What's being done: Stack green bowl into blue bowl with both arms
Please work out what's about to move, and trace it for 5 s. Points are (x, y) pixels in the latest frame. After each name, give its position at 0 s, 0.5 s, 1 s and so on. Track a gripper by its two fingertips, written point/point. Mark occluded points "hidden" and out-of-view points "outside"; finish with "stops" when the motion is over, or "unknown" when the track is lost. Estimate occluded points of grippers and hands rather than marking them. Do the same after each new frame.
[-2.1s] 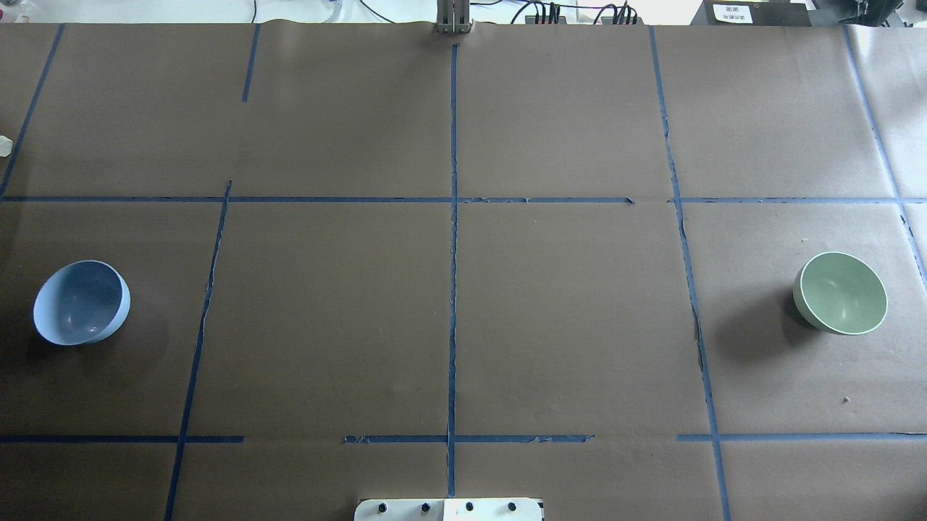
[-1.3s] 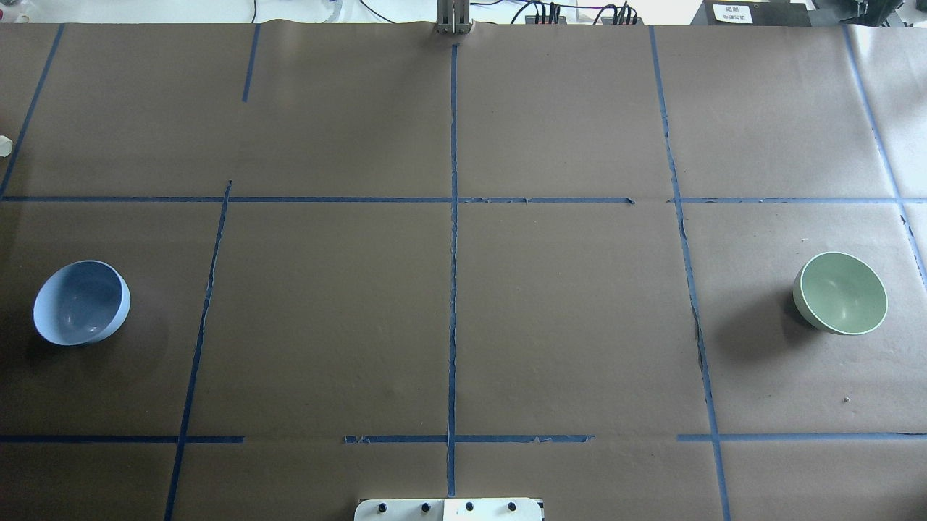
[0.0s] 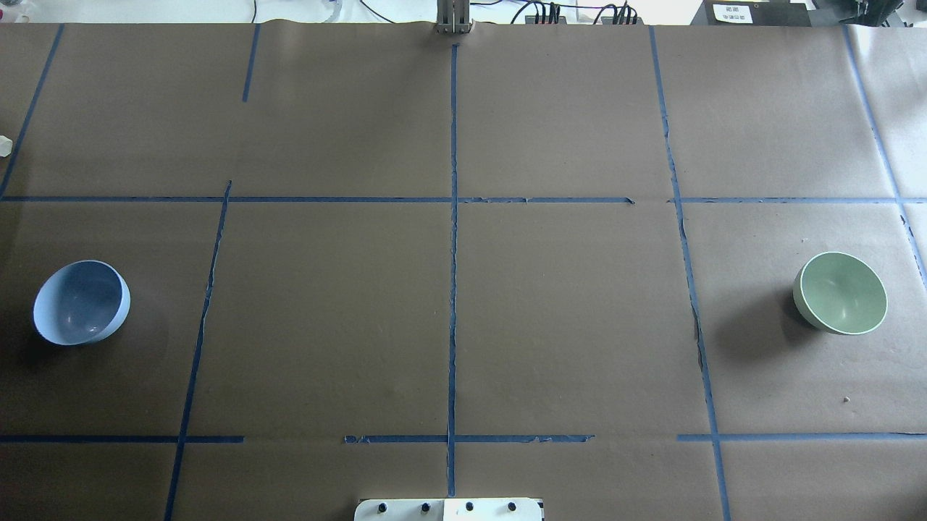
blue bowl: (81, 302) (81, 302) (81, 302) (111, 291) (201, 268) (394, 259) (445, 288) (453, 299) stops
robot's left gripper: outside (38, 258)/(79, 257) (71, 300)/(111, 299) (79, 317)/(98, 317) (182, 282)/(183, 281) (371, 269)/(374, 268) (425, 301)/(428, 300) (427, 310)/(430, 309) (415, 303)/(453, 295) (409, 282)/(453, 271) (409, 279)/(454, 268)
robot's right gripper: outside outside outside outside outside outside outside outside outside outside (919, 259)/outside

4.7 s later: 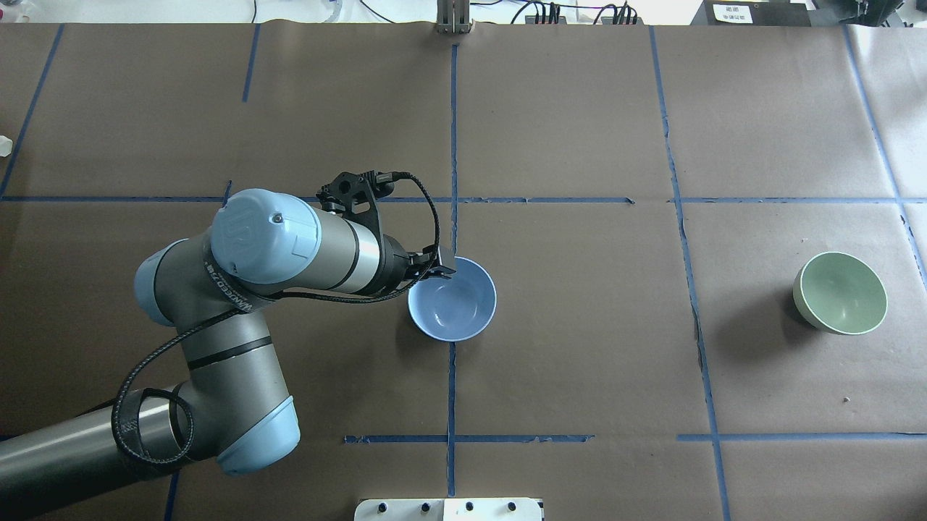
green bowl: (840, 294) (840, 294) (840, 294) (832, 288) (762, 249) (571, 208) (448, 255) (444, 274) (452, 287) (463, 292) (468, 292)
robot's left gripper: (409, 280)/(454, 268) (408, 279)/(453, 268) (407, 279)/(452, 267) (406, 270)/(451, 258) (360, 245)/(408, 229) (278, 220)/(323, 198) (268, 215)/(312, 193) (270, 217)/(315, 195) (273, 217)/(318, 194) (273, 217)/(318, 194) (241, 224)/(287, 212)
robot's right gripper: outside (898, 269)/outside (876, 283)/(921, 280) (881, 290)/(894, 289) (792, 238)/(795, 239) (563, 228)/(566, 229) (494, 270)/(497, 271) (489, 290)/(491, 292) (491, 295)/(499, 298) (516, 260)/(562, 282) (665, 217)/(715, 239)

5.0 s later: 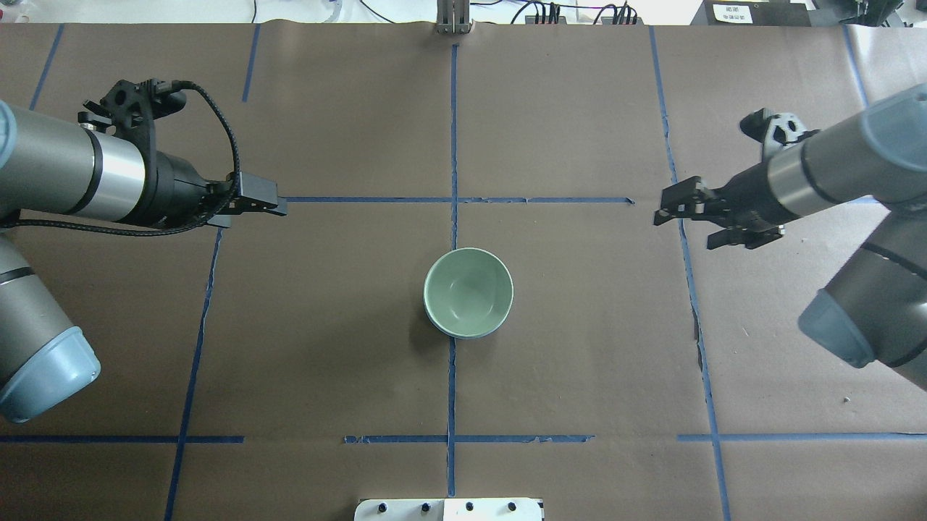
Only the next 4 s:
robot's left gripper: (241, 224)/(287, 212) (143, 232)/(191, 242) (41, 218)/(87, 236) outside outside outside outside outside outside
robot's right gripper: (665, 217)/(715, 239) (859, 201)/(916, 200) outside outside outside outside outside outside outside

